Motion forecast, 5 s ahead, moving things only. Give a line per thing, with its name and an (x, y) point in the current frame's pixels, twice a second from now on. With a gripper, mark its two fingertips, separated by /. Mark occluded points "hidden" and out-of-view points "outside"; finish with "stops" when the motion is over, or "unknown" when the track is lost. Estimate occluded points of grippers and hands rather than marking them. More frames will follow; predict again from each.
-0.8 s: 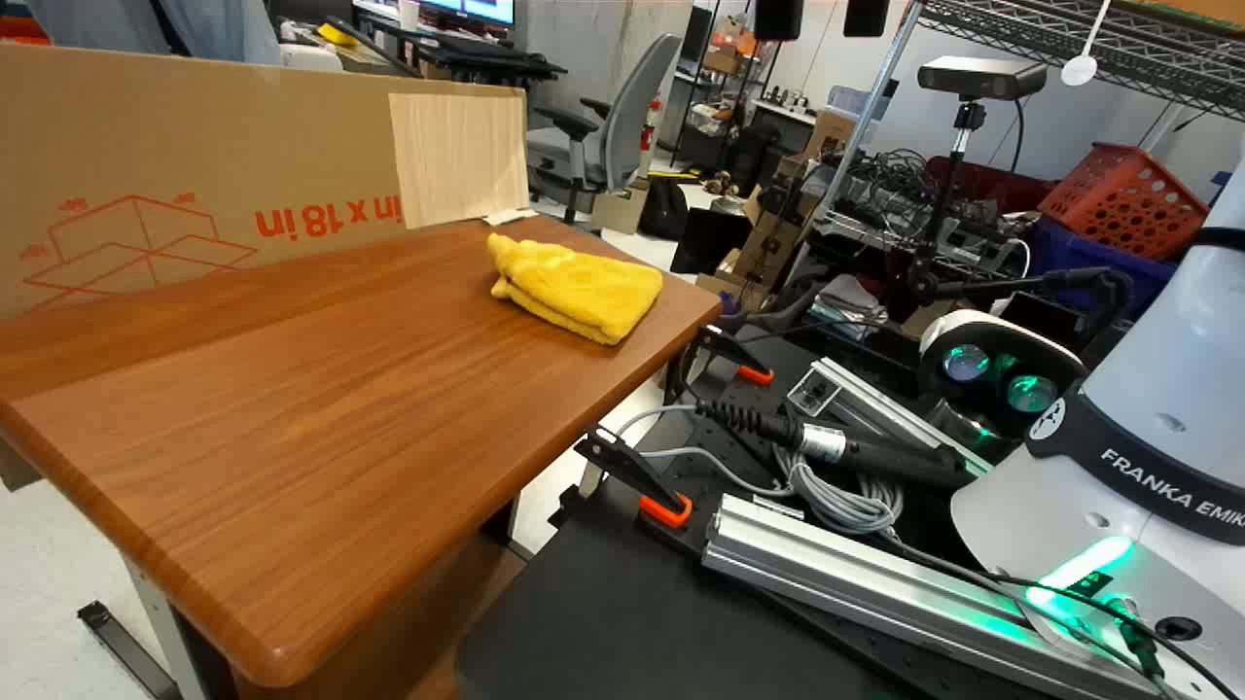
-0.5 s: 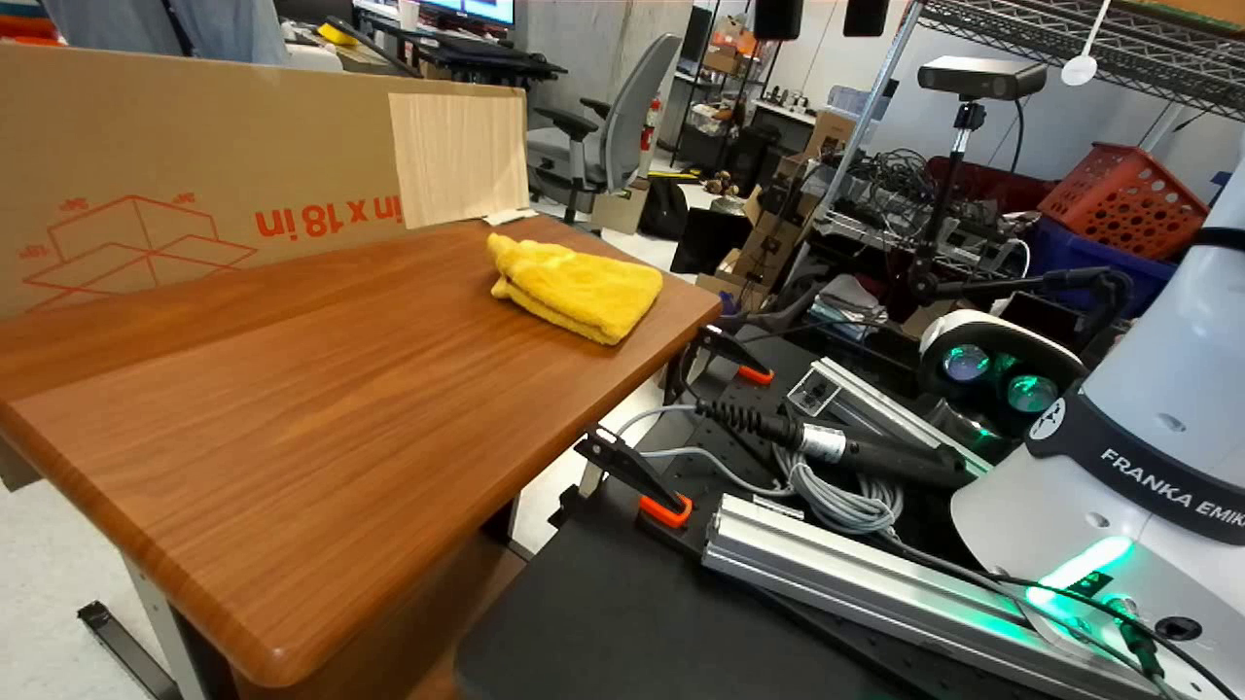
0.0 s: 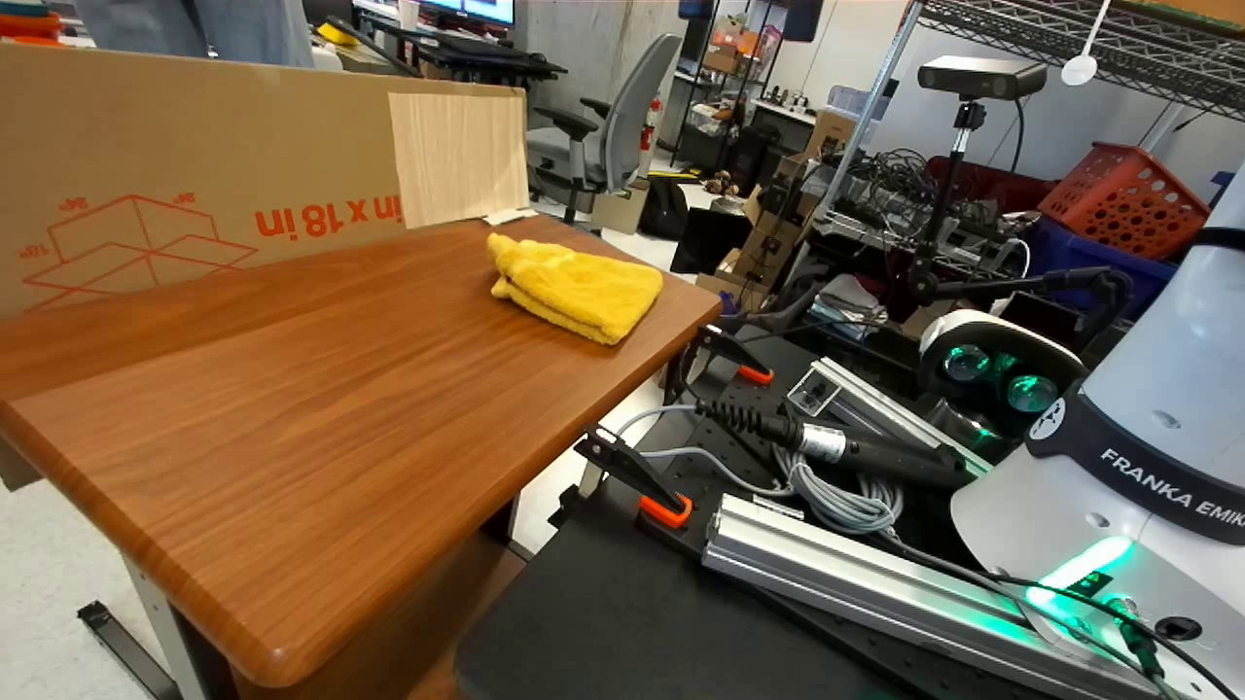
folded yellow towel: (578, 288) (578, 288) (578, 288) (578, 288) (581, 288) (600, 287) (623, 284) (607, 303) (519, 360) (470, 405) (412, 447)
gripper: (790, 44)/(695, 26) (678, 134)/(594, 103) (652, 148)/(570, 116) (617, 219)/(536, 189) (604, 272)/(529, 247) (637, 312)/(569, 294) (664, 308)/(602, 291) (653, 319)/(584, 312) (570, 375)/(478, 382) (534, 422)/(426, 452) (498, 415)/(383, 457)

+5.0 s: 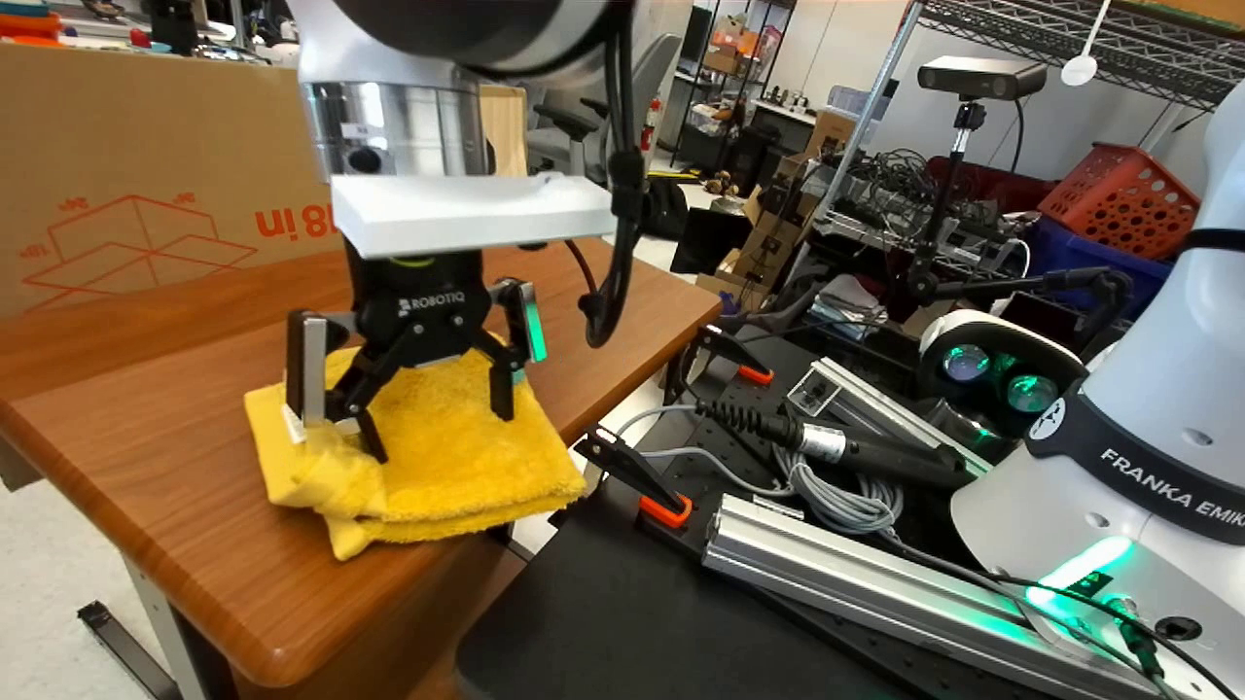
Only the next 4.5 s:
folded yellow towel: (412, 447) (408, 443) (400, 432) (363, 370) (354, 310) (484, 290) (590, 281) (613, 301) (545, 346) (523, 333)
gripper: (498, 415)/(383, 457) (455, 351)/(331, 370) (475, 354)/(364, 371) (440, 330)/(337, 328) (413, 297)/(322, 281) (545, 269)/(477, 260) (644, 279)/(584, 272) (655, 293)/(591, 290) (582, 323)/(505, 329) (552, 308)/(476, 320)

